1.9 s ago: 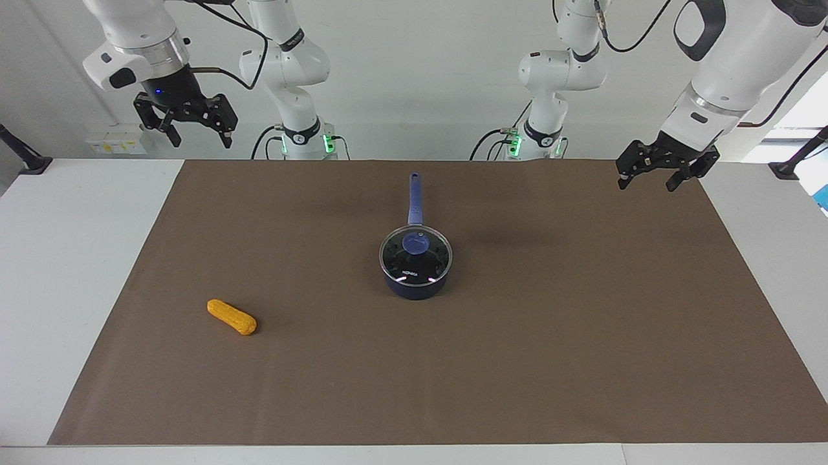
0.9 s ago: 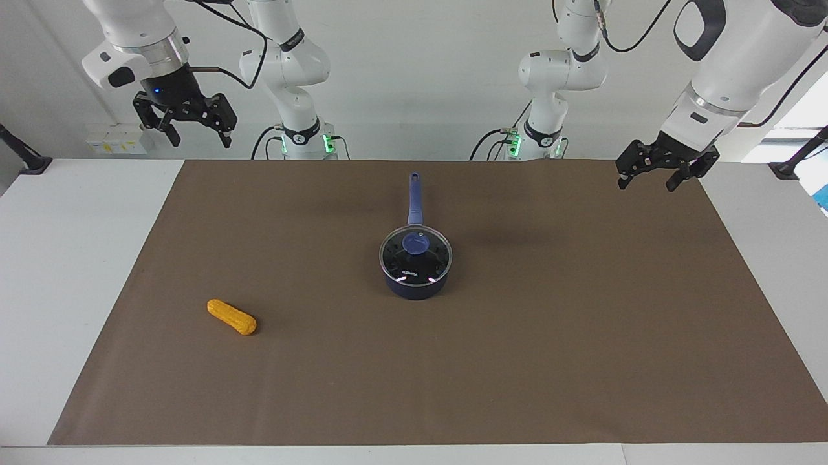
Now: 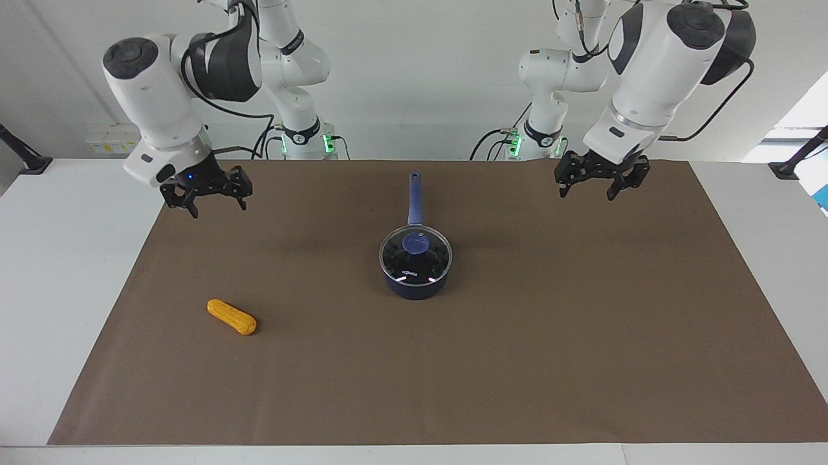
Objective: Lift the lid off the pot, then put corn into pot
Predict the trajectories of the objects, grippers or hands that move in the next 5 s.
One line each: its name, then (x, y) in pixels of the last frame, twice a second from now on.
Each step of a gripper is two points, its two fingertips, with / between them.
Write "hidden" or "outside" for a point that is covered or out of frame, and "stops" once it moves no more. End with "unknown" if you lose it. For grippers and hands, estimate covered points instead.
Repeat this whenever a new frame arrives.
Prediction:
yellow corn cob: (232, 316) (232, 316) (232, 316) (232, 316) (239, 314) (233, 312) (225, 278) (224, 241) (291, 233) (359, 243) (394, 250)
glass lid with blue knob: (415, 254) (415, 254) (415, 254) (415, 254) (415, 254) (415, 254) (414, 254) (423, 246) (463, 255) (532, 264) (575, 257)
robot's left gripper: (568, 193)/(612, 196) (506, 215)/(548, 215) (456, 235)/(495, 234) (413, 240)/(451, 238) (395, 246)/(432, 245) (395, 250)/(432, 248) (405, 254)/(428, 253) (414, 246)/(432, 245) (453, 253)/(472, 250) (539, 267)/(558, 264) (584, 265)/(603, 264)
robot's right gripper: (196, 212)/(241, 205) (214, 284)/(253, 268) (214, 316)/(245, 292) (217, 323)/(246, 296) (228, 322)/(244, 308) (225, 317)/(239, 309) (218, 278)/(234, 272) (217, 243)/(233, 237) (287, 230)/(303, 227) (362, 241)/(377, 239) (401, 250)/(414, 248)

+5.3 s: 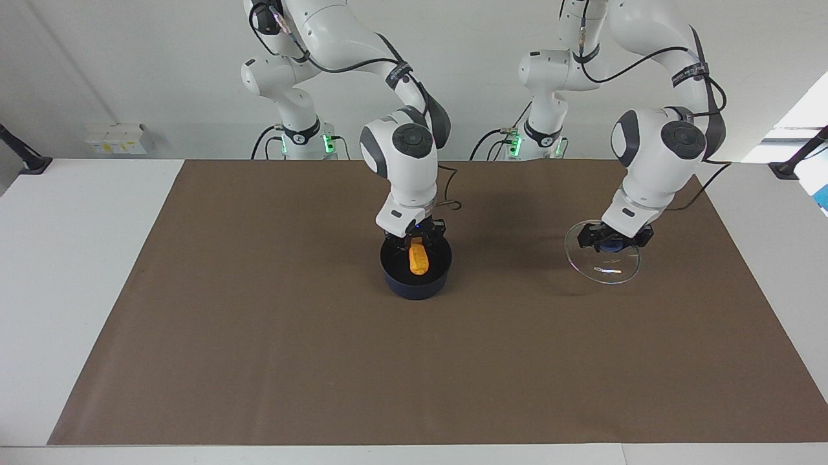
robot's left gripper: (597, 253)/(615, 253) (599, 244)/(615, 244) (594, 244)/(625, 245) (601, 246)/(638, 246) (613, 228)/(654, 229) (629, 184)/(673, 185) (633, 173)/(679, 176) (642, 173)/(687, 175) stops
robot's right gripper: (409, 254)/(422, 252) (409, 256)/(422, 254) (406, 260)/(427, 257) (395, 260)/(431, 255) (336, 236)/(377, 236) (271, 200)/(315, 201) (200, 155)/(247, 156) (183, 145)/(229, 145) (166, 142)/(212, 140) (163, 144)/(210, 141) (161, 148)/(210, 146)

